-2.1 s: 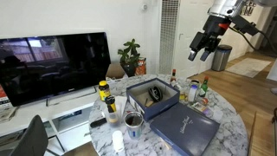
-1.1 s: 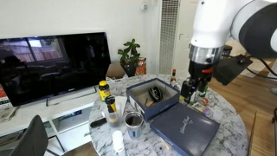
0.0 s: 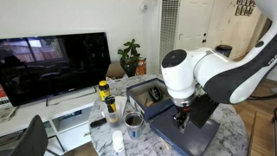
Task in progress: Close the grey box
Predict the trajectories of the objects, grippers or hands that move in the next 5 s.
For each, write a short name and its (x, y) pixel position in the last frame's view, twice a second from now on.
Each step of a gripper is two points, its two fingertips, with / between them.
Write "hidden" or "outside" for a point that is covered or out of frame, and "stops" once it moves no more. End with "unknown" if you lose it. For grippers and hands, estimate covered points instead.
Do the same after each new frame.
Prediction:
grey box lid: (185, 130) (185, 130) (185, 130) (185, 130) (185, 130) (185, 130) (185, 130) (185, 129) (185, 128) (184, 126) (182, 121)
gripper: (193, 112)/(182, 125) (192, 128)/(183, 145) (190, 136)/(183, 154) (187, 138)/outside (185, 137)/(180, 154) (183, 137)/(178, 154) (183, 134)/(179, 151) (184, 134)/(181, 148) (186, 135)/(184, 143) (187, 131)/(186, 136) (192, 123)/(191, 128)

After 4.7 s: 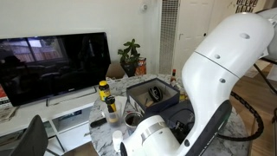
grey box lid: (183, 125) (181, 118) (179, 112) (177, 106) (172, 100) (167, 95) (162, 91) (154, 91) (151, 92) (151, 94) (151, 95)
gripper: (188, 129)/(187, 134) (194, 121)/(193, 126) (195, 115)/(194, 121) (183, 97)/(182, 103) (173, 88)/(171, 93) (172, 88)/(170, 93) (165, 85)/(163, 90) (156, 84)/(154, 88) (152, 85)/(150, 90) (148, 88)/(146, 92) (147, 90)/(146, 94)

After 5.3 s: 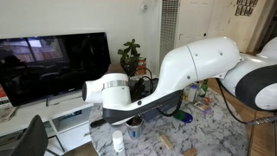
gripper: (147, 91)/(145, 95) (147, 91)/(145, 95) (148, 90)/(147, 94) (149, 89)/(147, 93) (149, 88)/(147, 92) (147, 90)/(145, 93) (147, 91)/(145, 96) (147, 90)/(141, 102) (147, 88)/(139, 101) (146, 85)/(137, 98) (144, 88)/(135, 100)

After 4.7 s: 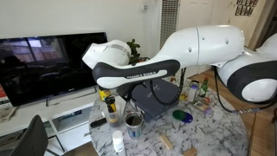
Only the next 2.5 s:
gripper: (145, 87)/(136, 99) (145, 86)/(136, 99) (144, 84)/(135, 95) (147, 68)/(136, 74) (150, 67)/(140, 68) (150, 70)/(140, 67)

